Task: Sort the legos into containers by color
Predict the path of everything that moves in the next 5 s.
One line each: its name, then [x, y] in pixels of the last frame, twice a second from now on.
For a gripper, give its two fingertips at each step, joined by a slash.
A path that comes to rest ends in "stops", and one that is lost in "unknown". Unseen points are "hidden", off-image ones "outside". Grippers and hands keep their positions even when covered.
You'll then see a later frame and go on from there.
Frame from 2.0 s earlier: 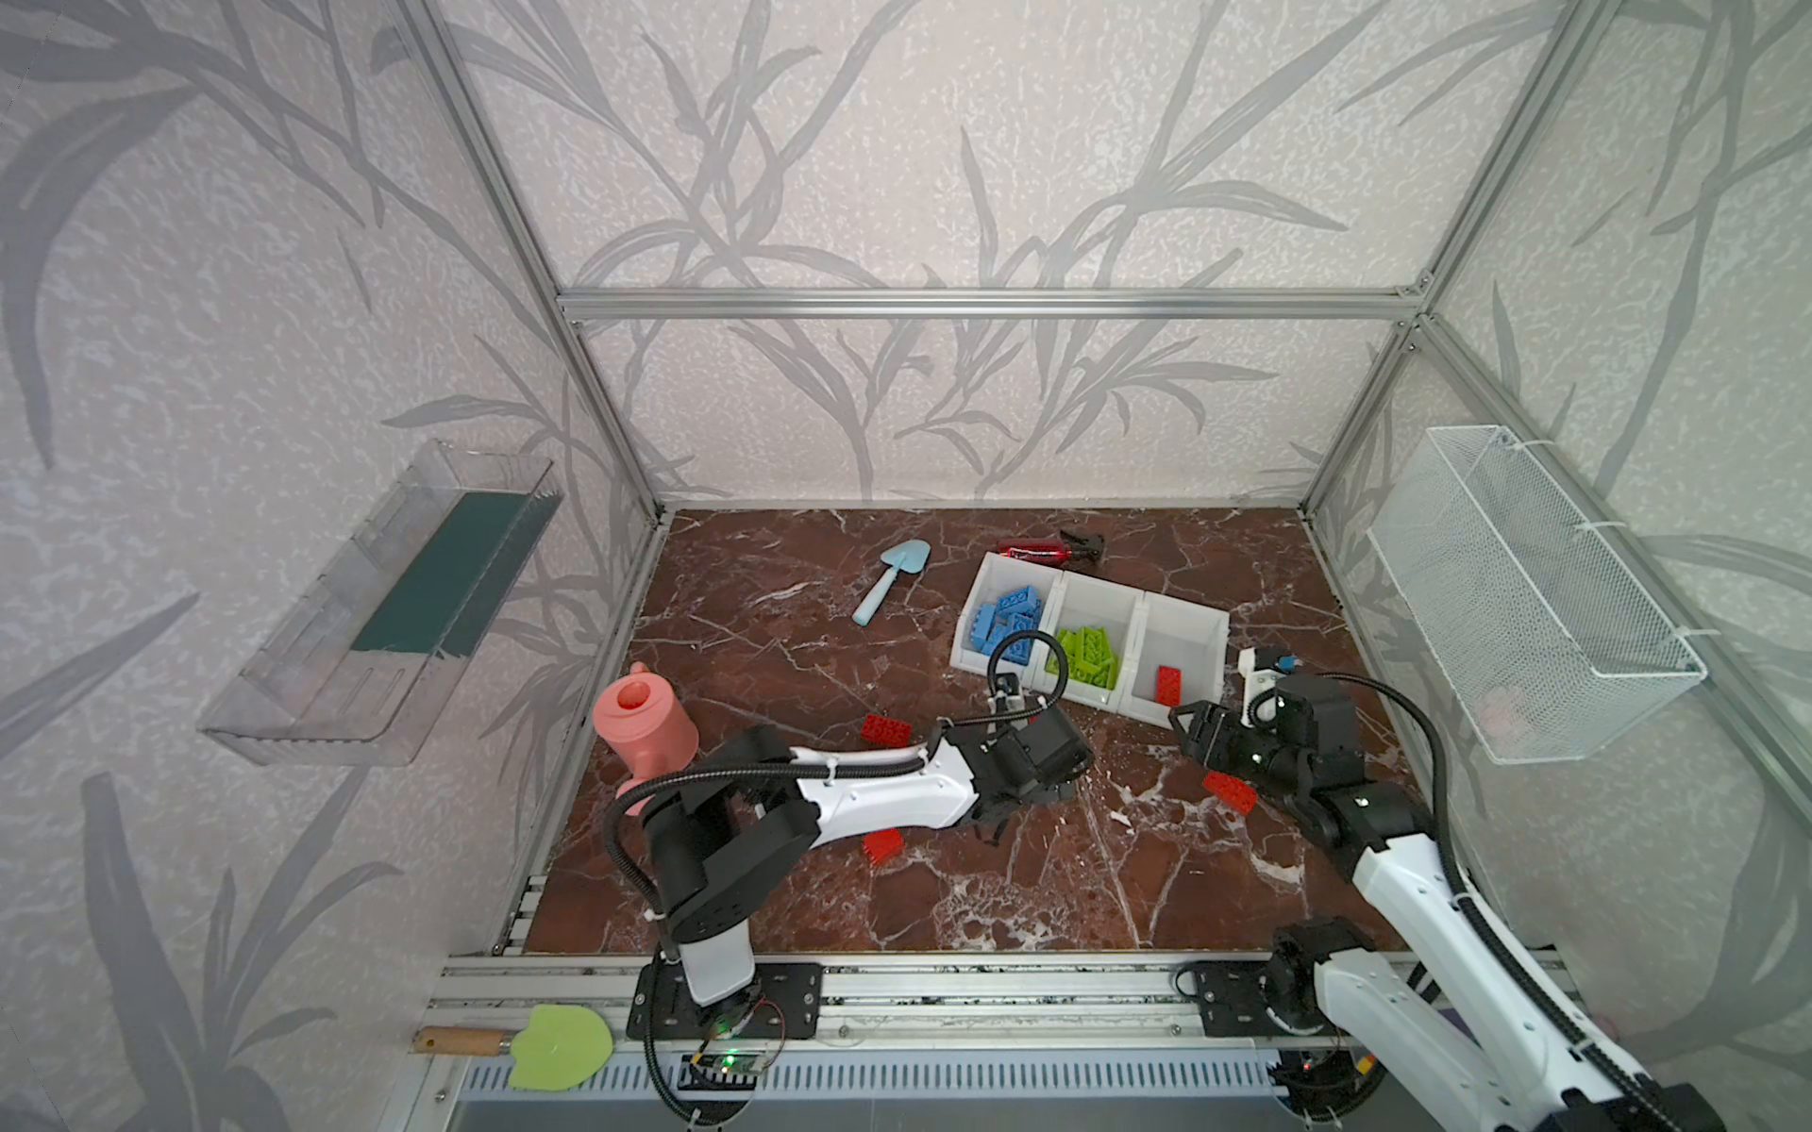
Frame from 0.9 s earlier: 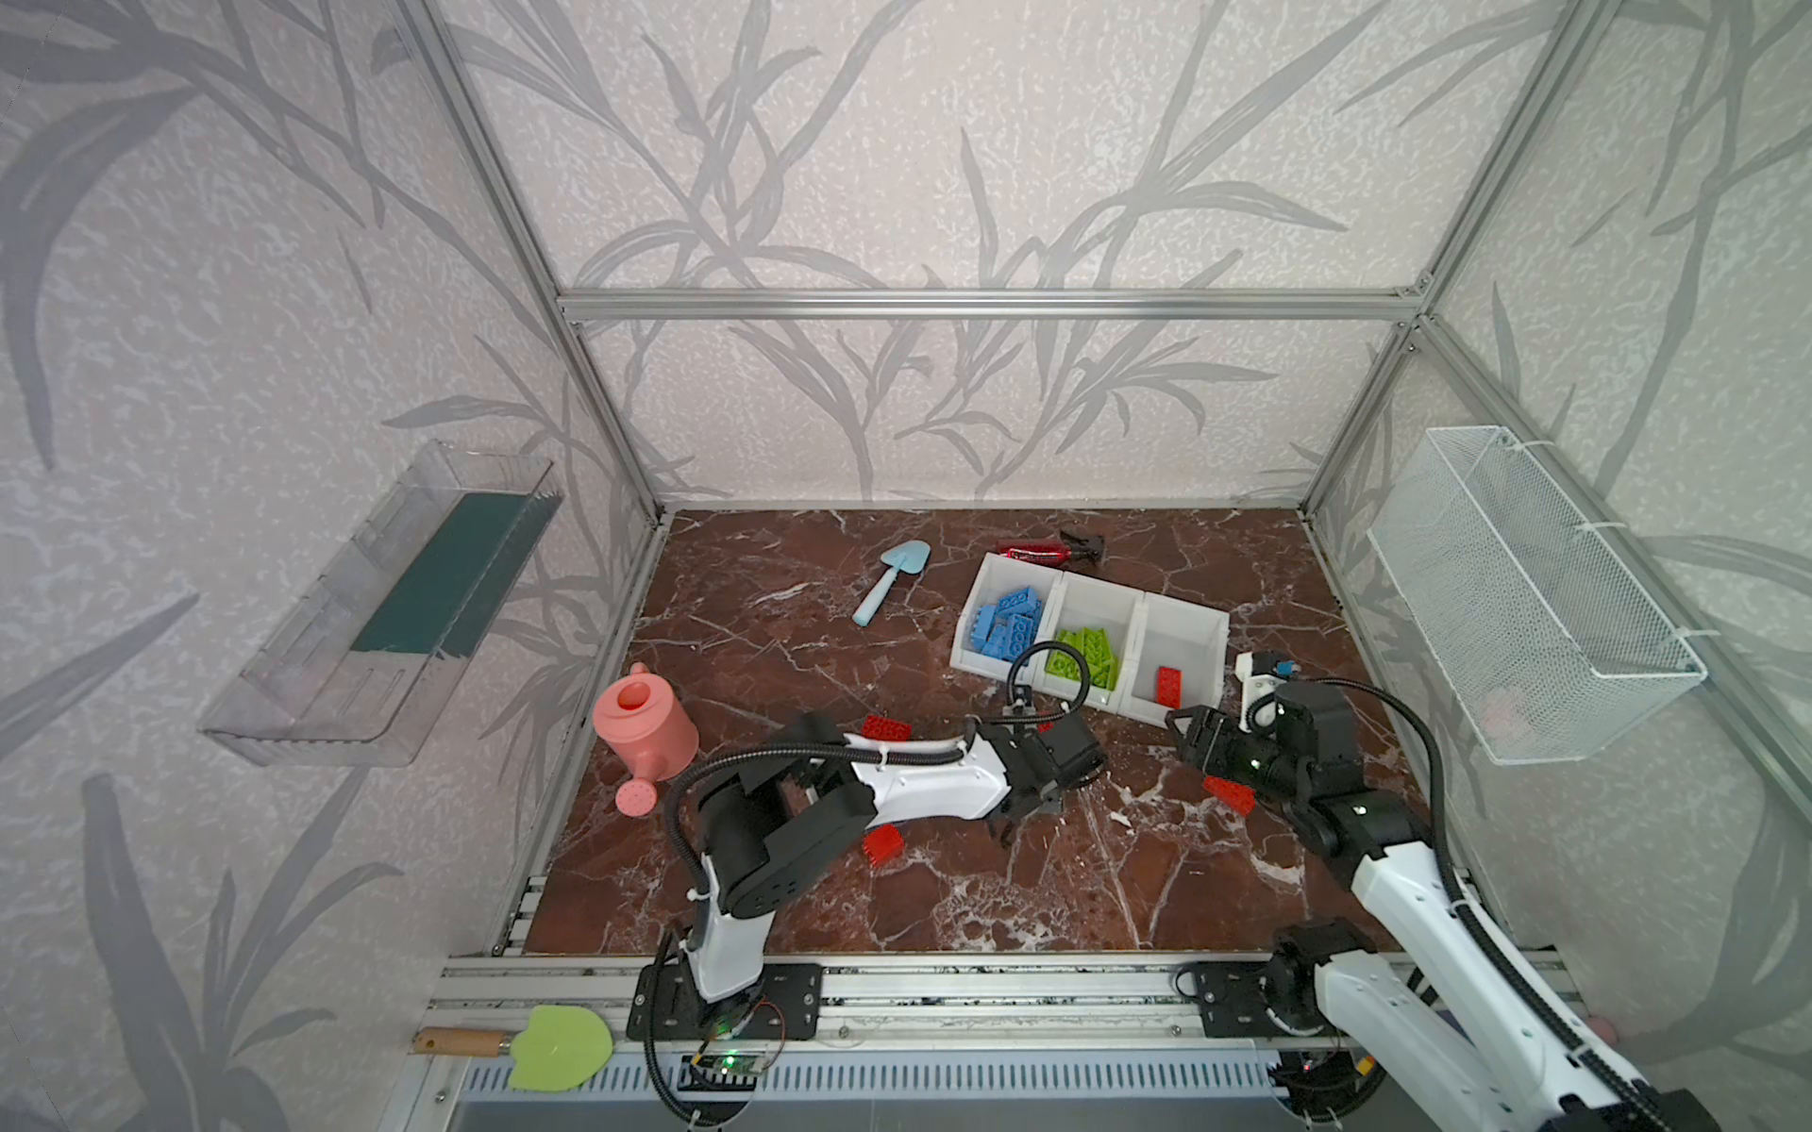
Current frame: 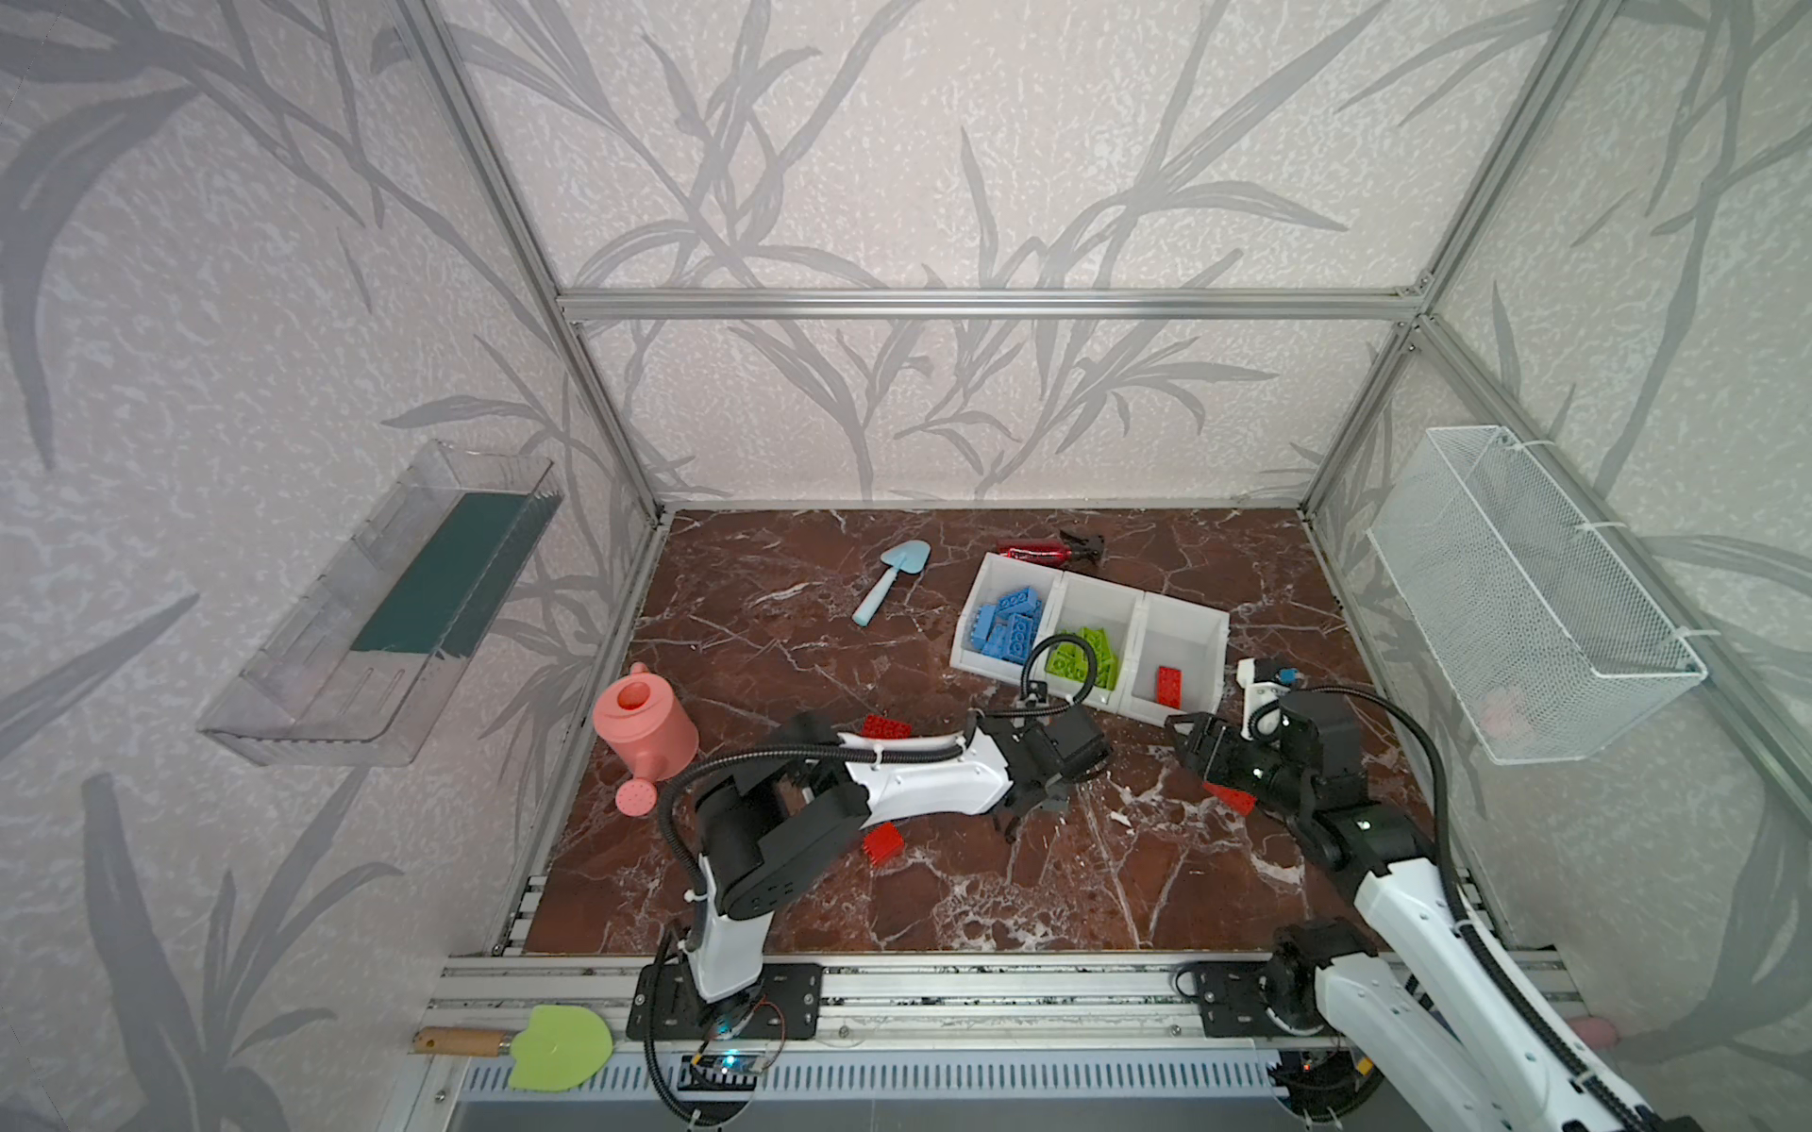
robot's left gripper: [1023, 778]/[1039, 779] [1090, 699]/[1107, 703] [1153, 651]/[1169, 655] [1170, 646]/[1186, 648] [1159, 646]/[1200, 651] [1137, 646]/[1195, 660] [1037, 696]/[1109, 712] [1006, 712]/[1077, 726] [993, 724]/[1064, 737] stops
robot's right gripper: [1167, 720]/[1203, 730] [1180, 735]/[1215, 741] [1182, 749]/[1217, 755] [1178, 758]/[1213, 765] [1185, 761]/[1225, 771] [1220, 759]/[1279, 794] [1224, 771]/[1286, 822] [1210, 760]/[1273, 808] [1199, 763]/[1261, 807] [1204, 762]/[1244, 792] [1199, 762]/[1240, 792]

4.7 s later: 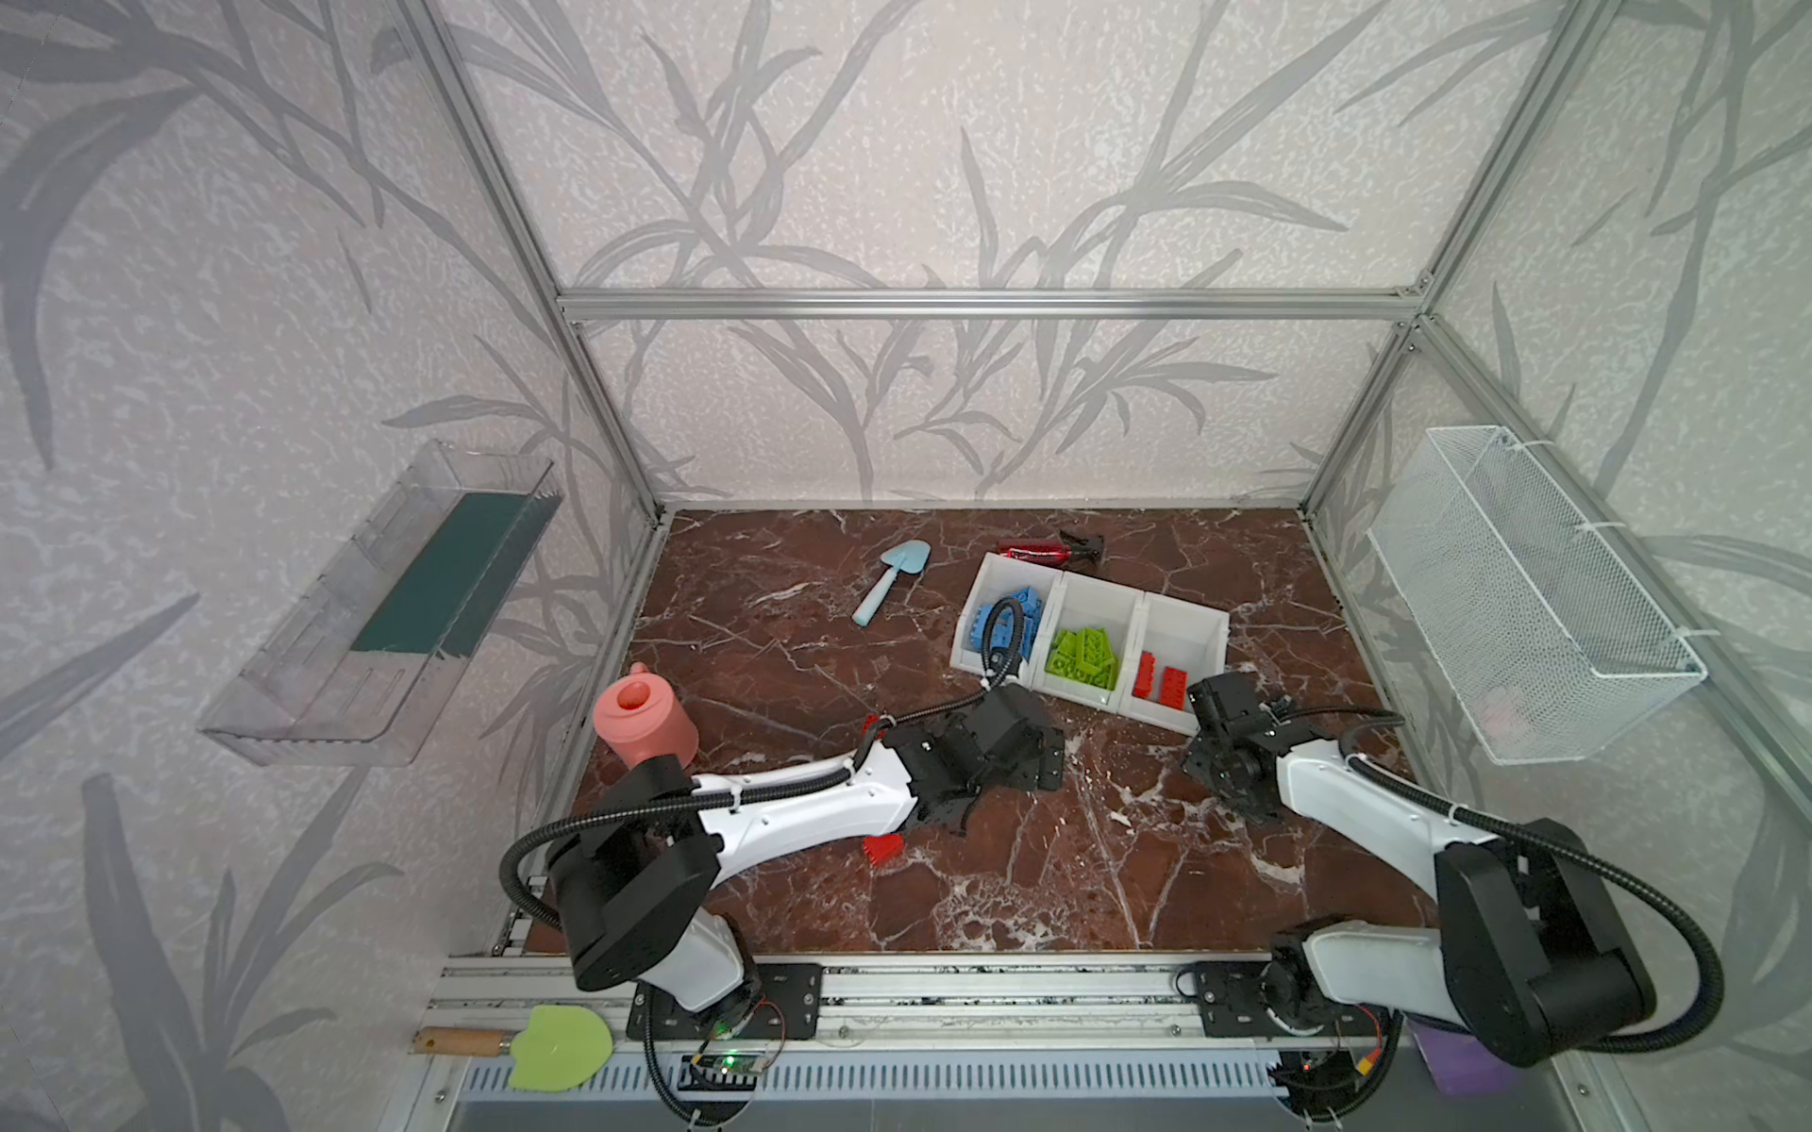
robot's left gripper: [989, 732]/[1059, 743] [987, 735]/[1055, 745] [973, 751]/[1041, 759] [958, 775]/[1026, 782] [958, 775]/[1026, 782] [982, 752]/[1049, 760] [1000, 745]/[1061, 753] [1015, 744]/[1062, 751] [1024, 747]/[1050, 751] [1022, 752]/[1042, 756] [1062, 718]/[1083, 726]
robot's right gripper: [1200, 760]/[1245, 793] [1199, 758]/[1239, 785] [1193, 669]/[1238, 687] [1171, 628]/[1214, 642] [1170, 616]/[1224, 634] [1166, 647]/[1223, 665] [1152, 715]/[1205, 724] [1149, 720]/[1201, 728] [1147, 723]/[1200, 731] [1151, 721]/[1202, 728] [1169, 743]/[1220, 751]

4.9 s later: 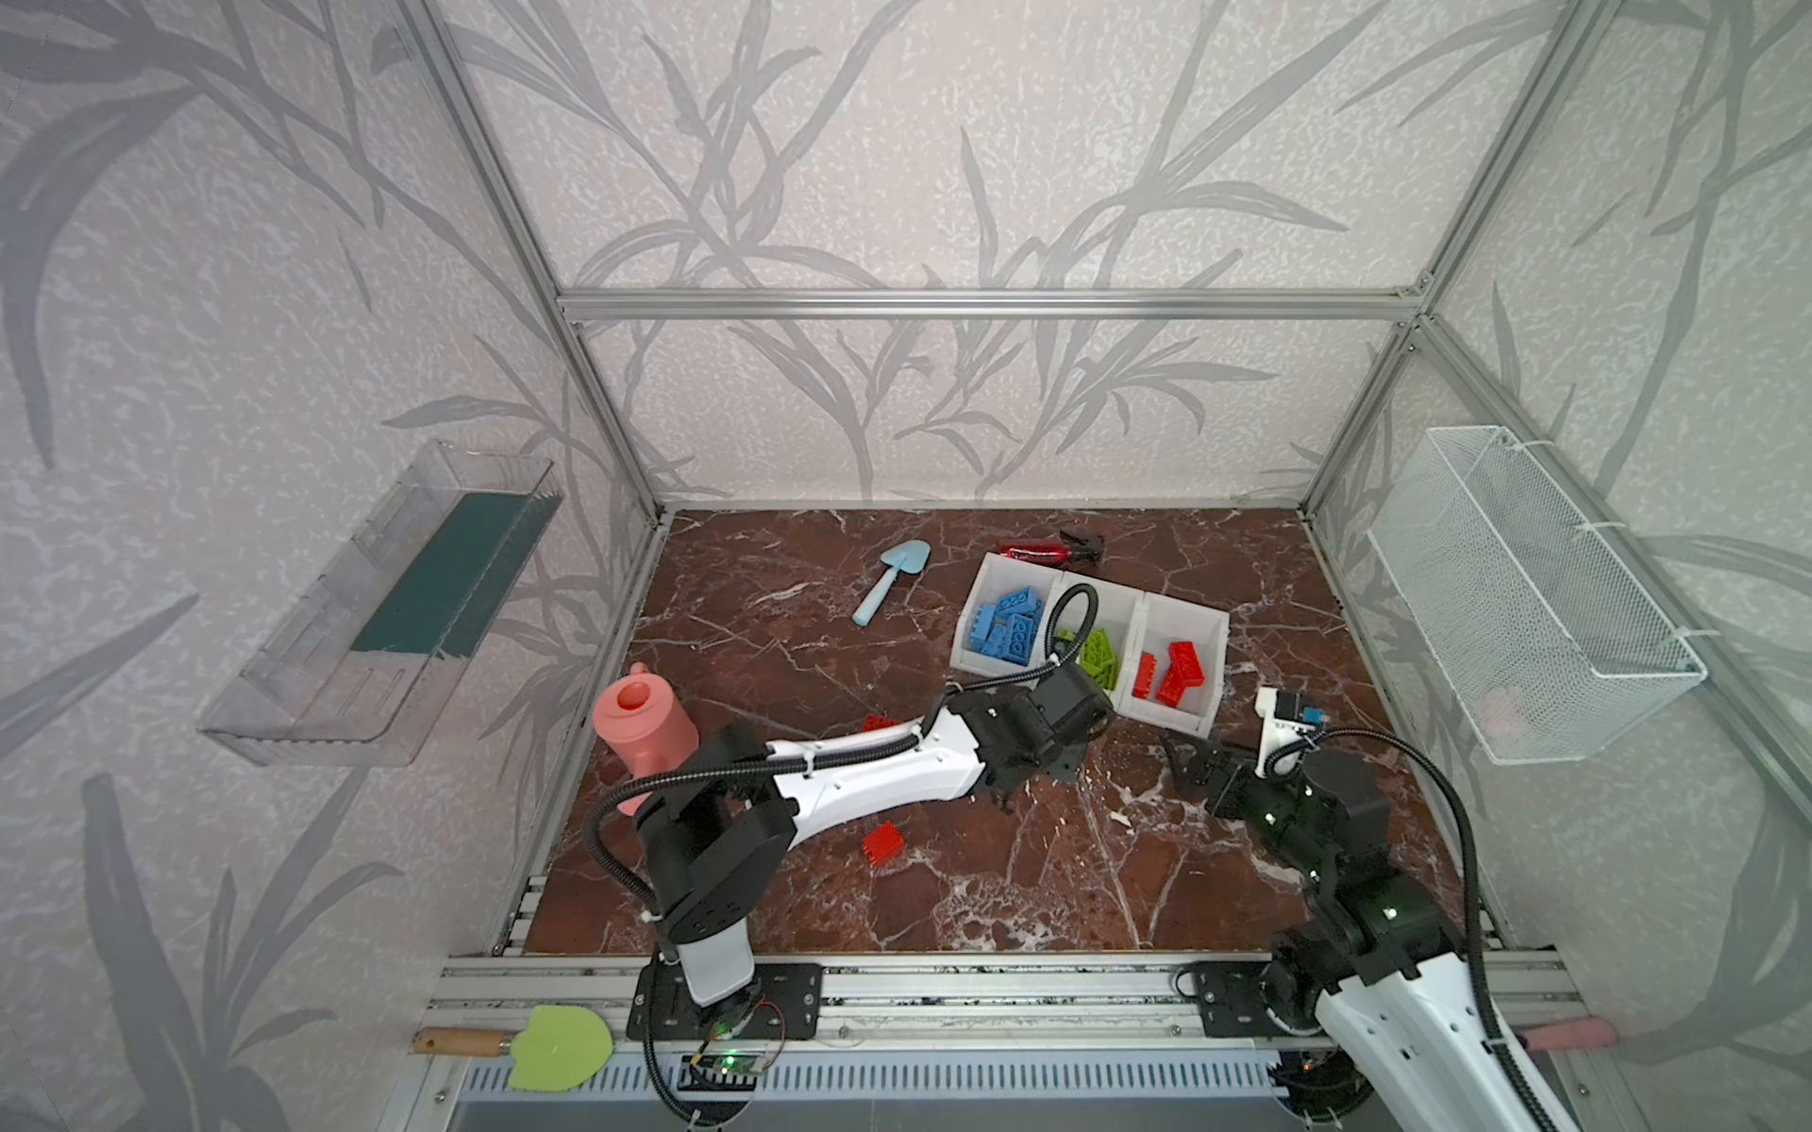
small square red lego brick: [883, 843] [883, 843] [883, 843] [883, 843] [883, 843] [883, 843] hidden hidden hidden [965, 756] [1085, 688]
robot's left gripper: [1045, 730]/[1066, 736] [1124, 681]/[1144, 689] [1171, 651]/[1190, 659] [1156, 655]/[1190, 670] [1117, 635]/[1167, 654] [969, 616]/[1028, 625] [809, 672]/[871, 671] [781, 700]/[843, 697] [783, 702]/[845, 700] [796, 723]/[856, 719] [850, 738]/[907, 735]
robot's right gripper: [1163, 734]/[1214, 742] [1169, 758]/[1216, 767] [1145, 779]/[1186, 792] [1129, 788]/[1172, 799] [1083, 839]/[1137, 828] [961, 854]/[1023, 818] [862, 889]/[923, 841] [852, 877]/[896, 841] [864, 858]/[888, 839] [922, 807]/[946, 792] [1068, 692]/[1093, 688]

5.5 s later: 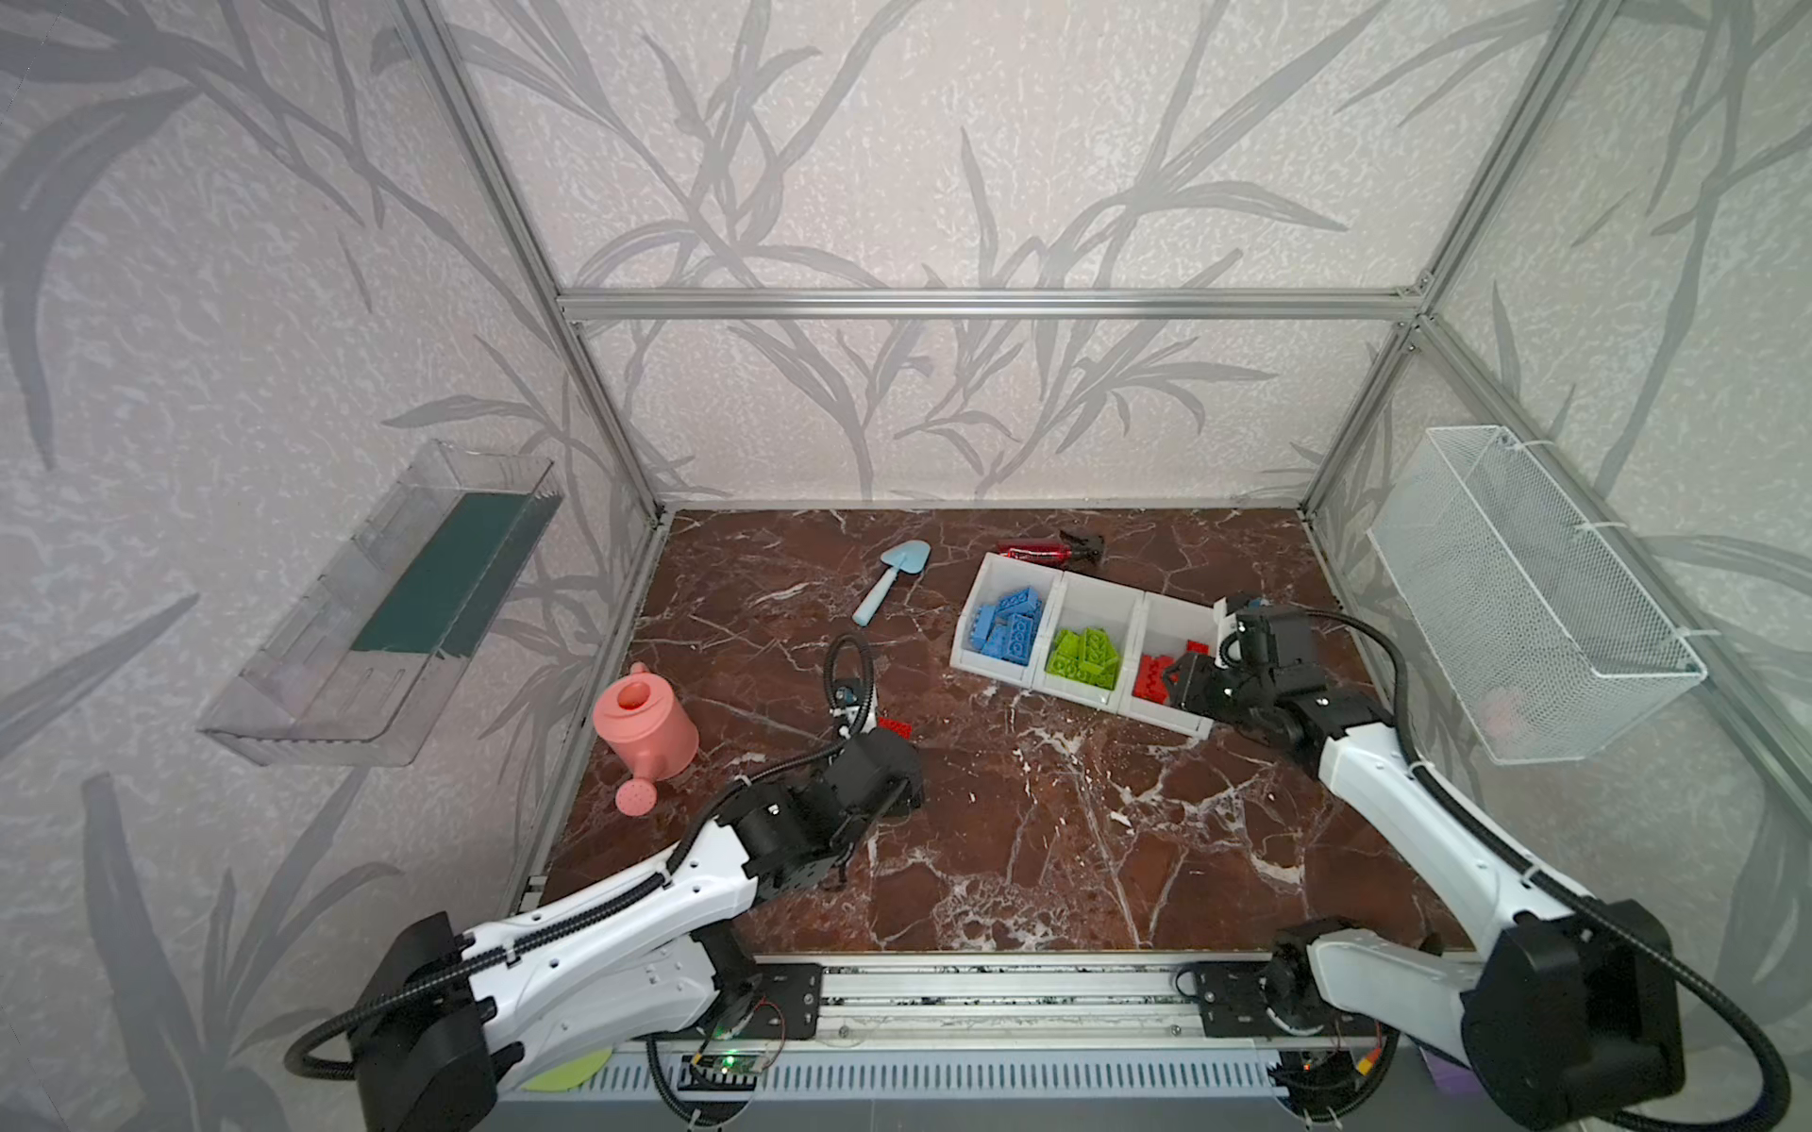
robot's left gripper: [859, 757]/[914, 753] [854, 773]/[908, 768] [840, 781]/[902, 773] [840, 777]/[904, 769] [842, 761]/[901, 751] [850, 736]/[907, 729] [850, 729]/[905, 721] [858, 721]/[901, 709] [882, 720]/[925, 710] [887, 731]/[938, 727] [859, 766]/[918, 754]
robot's right gripper: [1162, 674]/[1187, 681] [1162, 648]/[1186, 657] [1159, 636]/[1194, 652] [1157, 643]/[1194, 662] [1162, 676]/[1203, 691] [1159, 685]/[1199, 699] stops

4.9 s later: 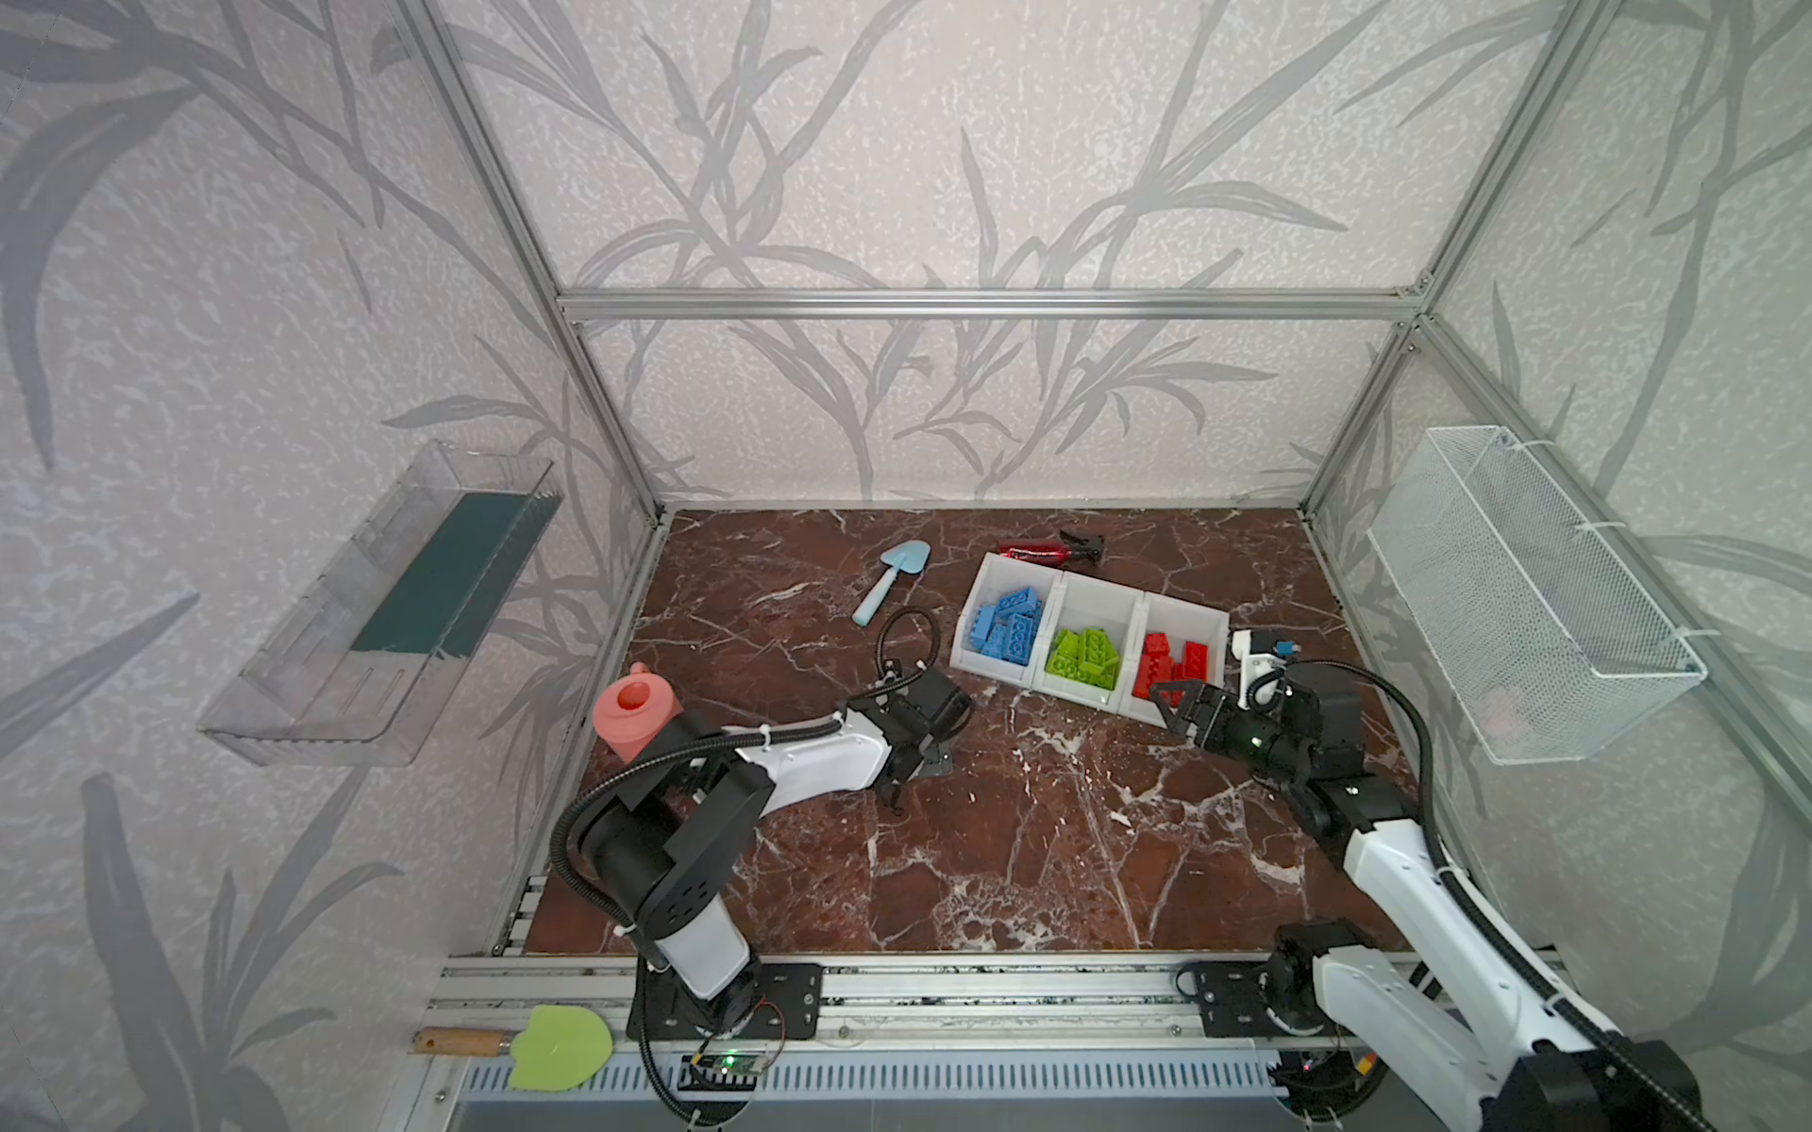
robot's left gripper: [869, 757]/[927, 748] [852, 777]/[905, 763] [886, 743]/[934, 731] [897, 727]/[921, 721] [916, 734]/[936, 734] [1037, 663]/[1058, 666] [1132, 646]/[1152, 650] [1167, 657]/[1189, 661] [1144, 646]/[1191, 658] [920, 625]/[982, 625] [682, 719]/[757, 692]
robot's right gripper: [1152, 687]/[1192, 701] [1152, 687]/[1191, 701] [1152, 687]/[1191, 700] [1152, 689]/[1190, 704] [1154, 688]/[1191, 701] [1172, 698]/[1212, 706] [1182, 715]/[1221, 713] [1176, 720]/[1215, 714] [1185, 719]/[1233, 715] [1196, 702]/[1263, 705] [1190, 697]/[1260, 701]

